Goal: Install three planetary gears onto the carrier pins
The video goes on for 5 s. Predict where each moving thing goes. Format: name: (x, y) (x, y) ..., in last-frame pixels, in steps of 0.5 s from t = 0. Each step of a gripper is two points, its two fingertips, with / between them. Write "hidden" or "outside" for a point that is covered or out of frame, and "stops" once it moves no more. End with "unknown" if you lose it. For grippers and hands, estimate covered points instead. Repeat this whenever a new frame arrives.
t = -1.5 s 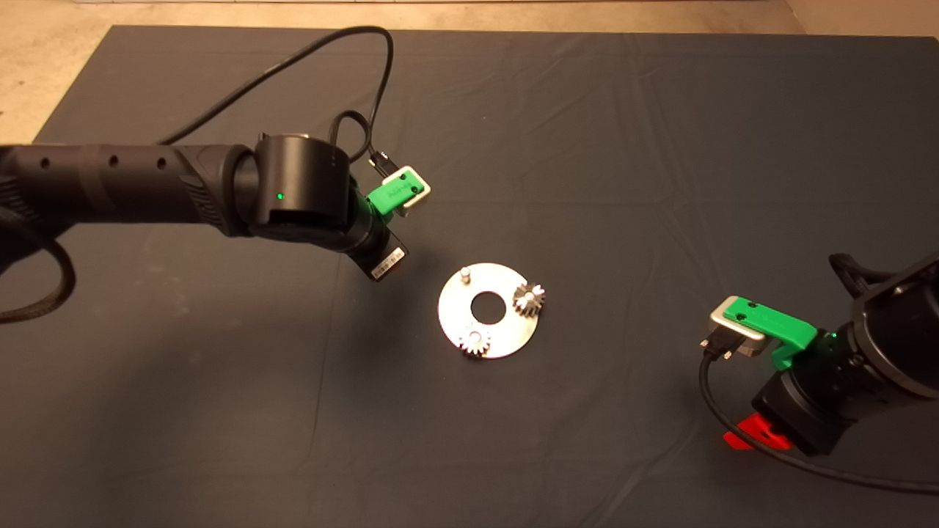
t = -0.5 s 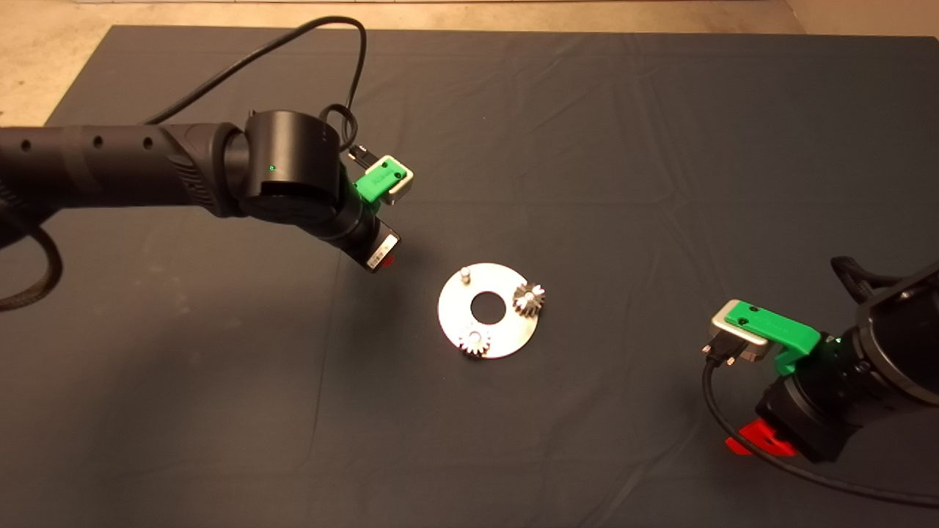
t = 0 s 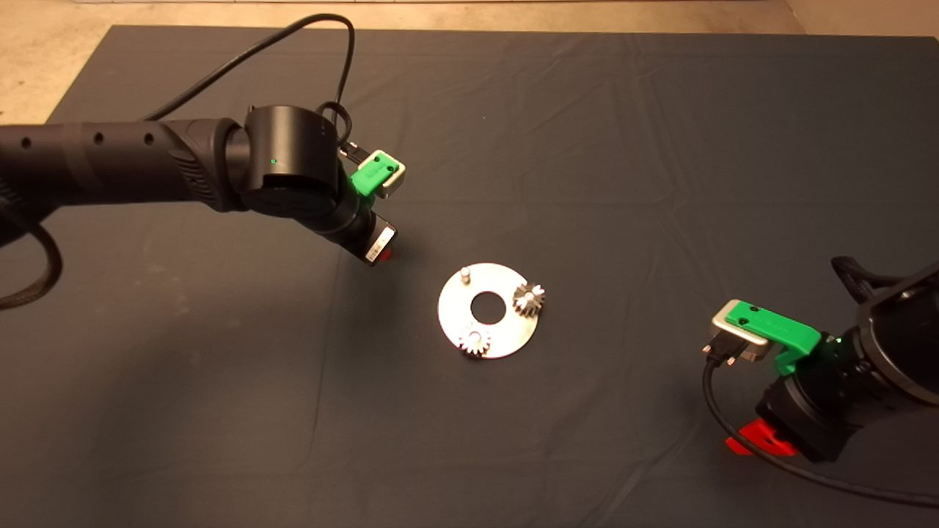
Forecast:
robot's left gripper: (343, 227)/(381, 250) (339, 219)/(377, 242) (340, 208)/(381, 228) (358, 222)/(400, 238) (360, 223)/(401, 237) (358, 235)/(398, 248) (370, 245)/(409, 259) (364, 240)/(402, 258) (323, 238)/(361, 259) (344, 255)/(380, 276) (339, 249)/(374, 270)

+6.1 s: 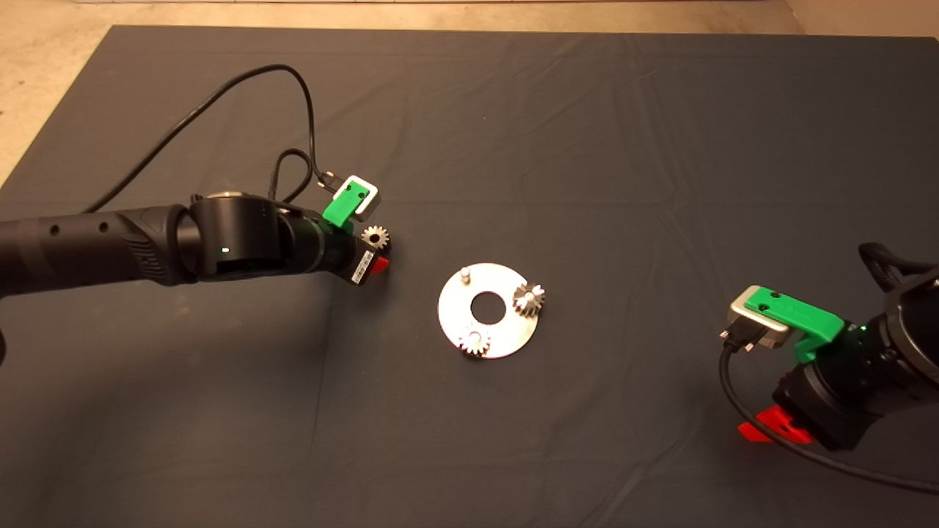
small silver gear: (376, 239) (376, 239) (376, 239) (376, 239) (376, 239) (376, 239) (376, 239) (375, 240) (373, 243) (377, 245) (412, 247)
robot's left gripper: (346, 240)/(381, 260) (361, 235)/(394, 254) (364, 233)/(395, 251) (364, 234)/(391, 250) (366, 235)/(387, 248) (365, 236)/(384, 247) (365, 237)/(382, 247) (366, 238)/(381, 246) (366, 242)/(379, 250) (369, 226)/(383, 238) (418, 240)/(433, 253)
robot's right gripper: (749, 430)/(784, 390) (750, 431)/(785, 391) (751, 429)/(787, 389) (754, 426)/(789, 386) (754, 423)/(790, 384) (754, 423)/(790, 383) (754, 423)/(791, 383) (756, 423)/(792, 383) (757, 412)/(796, 376) (772, 408)/(812, 375) (781, 409)/(822, 376)

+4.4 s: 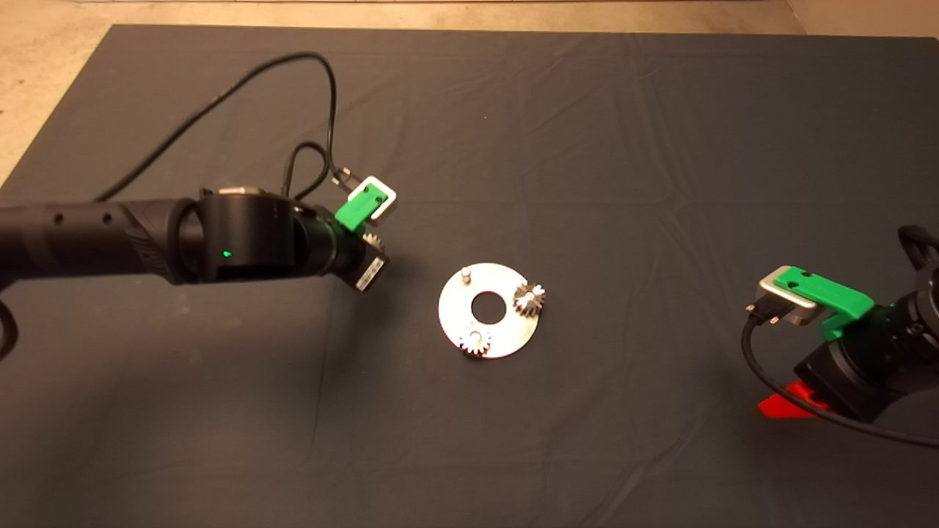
small silver gear: (370, 245) (405, 246) (440, 248) (448, 264) (462, 257) (462, 260) (462, 262) (463, 263) (464, 265) stops
robot's left gripper: (361, 242)/(375, 252) (403, 239)/(418, 252) (431, 248)/(447, 260) (438, 265)/(453, 277) (457, 257)/(472, 269) (453, 257)/(468, 268) (454, 262)/(469, 273) (456, 262)/(470, 273) (456, 260)/(471, 271) (461, 270)/(476, 281) (461, 270)/(476, 280)
robot's right gripper: (769, 408)/(809, 375) (778, 409)/(819, 376) (788, 411)/(829, 378) (791, 412)/(833, 380) (792, 413)/(833, 381) (792, 413)/(833, 381) (792, 414)/(832, 380) (792, 414)/(833, 380) (795, 409)/(836, 376) (799, 404)/(841, 372) (810, 405)/(853, 373)

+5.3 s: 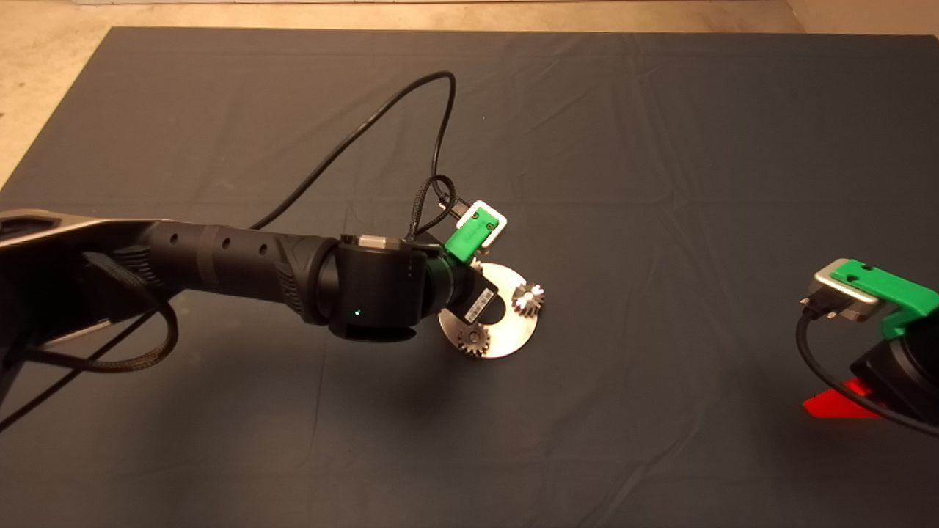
robot's right gripper: (815, 406)/(858, 374) (819, 408)/(863, 375) (821, 407)/(865, 374) (822, 406)/(866, 373) (825, 405)/(869, 373) (828, 404)/(873, 372) (833, 406)/(879, 374) stops

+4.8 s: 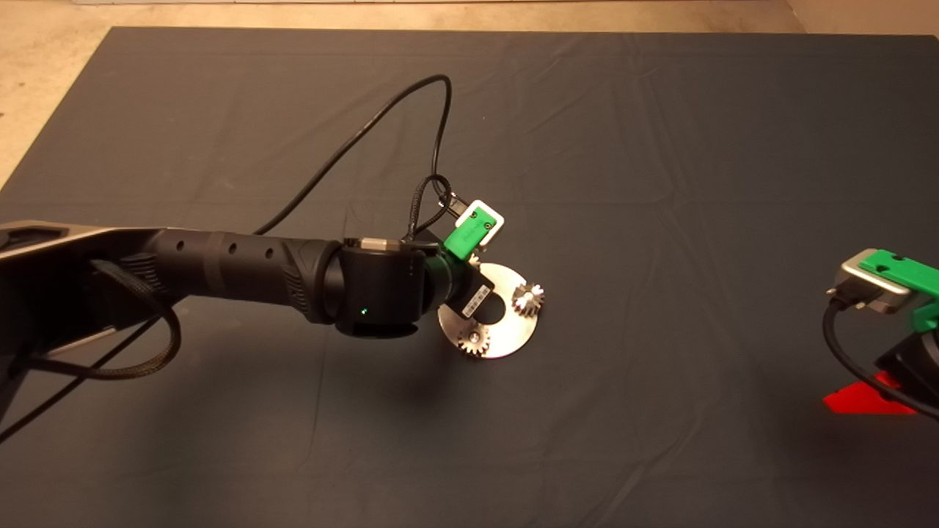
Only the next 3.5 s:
robot's left gripper: (458, 263)/(473, 274) (457, 257)/(478, 273) (460, 261)/(487, 282) (436, 285)/(467, 311) (357, 387)/(397, 411) (340, 422)/(386, 439) (331, 425)/(378, 440) (330, 455)/(377, 470)
robot's right gripper: (836, 403)/(882, 371) (837, 403)/(882, 371) (837, 404)/(882, 372) (792, 371)/(833, 332) (686, 391)/(731, 350) (671, 455)/(723, 429) (657, 457)/(709, 437) (656, 470)/(708, 451)

